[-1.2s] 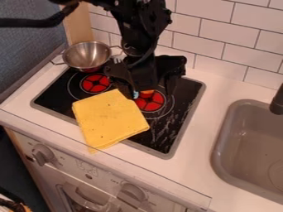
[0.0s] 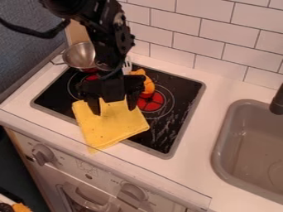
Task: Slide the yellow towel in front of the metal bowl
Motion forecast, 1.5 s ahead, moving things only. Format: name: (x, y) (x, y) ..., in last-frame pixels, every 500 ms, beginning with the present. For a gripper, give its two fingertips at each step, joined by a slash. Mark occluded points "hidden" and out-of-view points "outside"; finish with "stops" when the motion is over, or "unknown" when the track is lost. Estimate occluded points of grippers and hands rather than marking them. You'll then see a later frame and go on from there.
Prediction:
yellow towel: (109, 119) (109, 118) (88, 112) (62, 105)
black robot gripper: (97, 115)/(132, 110) (99, 118)/(131, 114) (78, 113)/(109, 108) (52, 106)/(83, 100)

